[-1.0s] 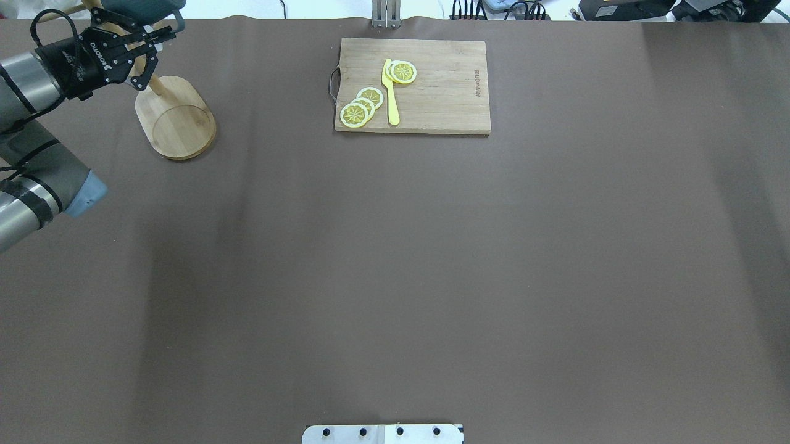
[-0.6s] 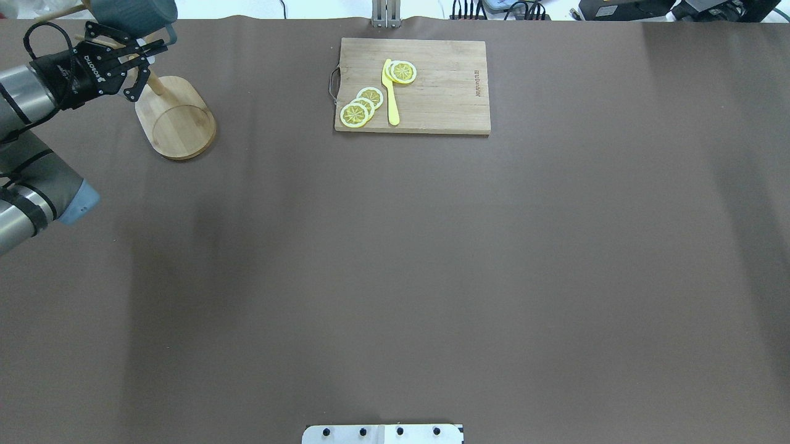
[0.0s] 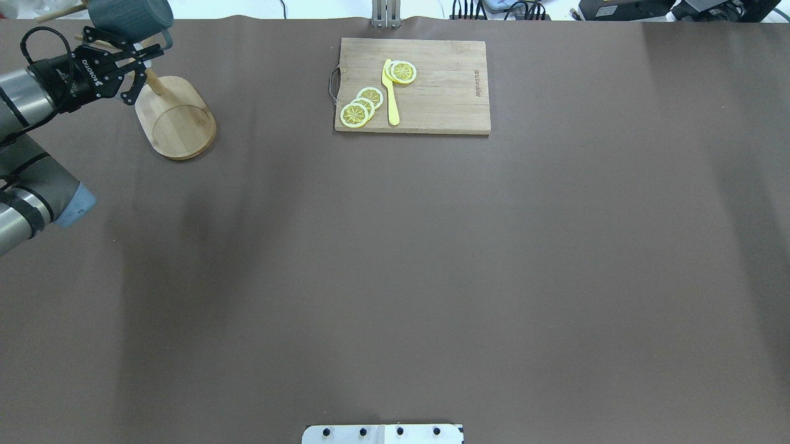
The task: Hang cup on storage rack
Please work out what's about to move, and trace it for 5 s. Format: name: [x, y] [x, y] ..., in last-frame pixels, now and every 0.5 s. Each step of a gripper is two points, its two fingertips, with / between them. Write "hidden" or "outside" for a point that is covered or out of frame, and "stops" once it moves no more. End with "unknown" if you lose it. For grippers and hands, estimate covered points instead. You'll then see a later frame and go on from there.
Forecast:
robot's left gripper: [161, 51]/[160, 48] [155, 50]/[153, 46] [163, 68]/[143, 33] [159, 93]/[130, 41] [149, 108]/[131, 64] [120, 119]/[124, 111] [86, 110]/[110, 127] [23, 89]/[57, 119] outside outside outside

